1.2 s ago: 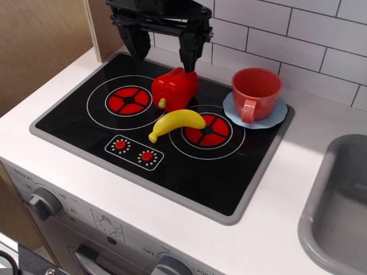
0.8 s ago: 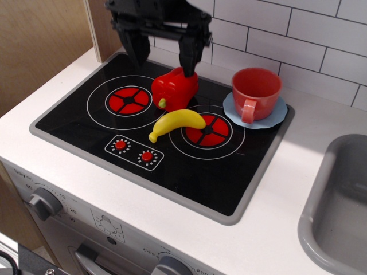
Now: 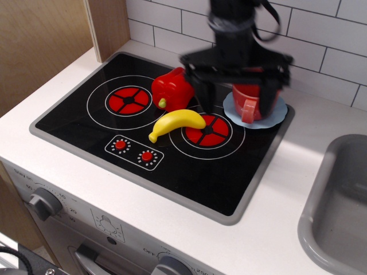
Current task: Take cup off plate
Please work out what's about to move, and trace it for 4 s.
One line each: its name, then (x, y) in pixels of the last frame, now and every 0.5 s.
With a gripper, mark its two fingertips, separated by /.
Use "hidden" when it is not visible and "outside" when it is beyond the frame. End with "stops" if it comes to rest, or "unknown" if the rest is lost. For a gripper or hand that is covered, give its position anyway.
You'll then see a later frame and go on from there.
red cup: (256, 95) (256, 95) (258, 97) (261, 100) (264, 104) (260, 117) (233, 151) (211, 160) (210, 162)
black robot gripper: (208, 111)/(265, 116) (217, 123)/(271, 129) (224, 131)/(273, 137) (231, 133)/(270, 139) (237, 135)/(268, 141) (234, 147)/(257, 153) (197, 181)/(220, 189) (170, 185)/(202, 197) (161, 182)/(214, 203)

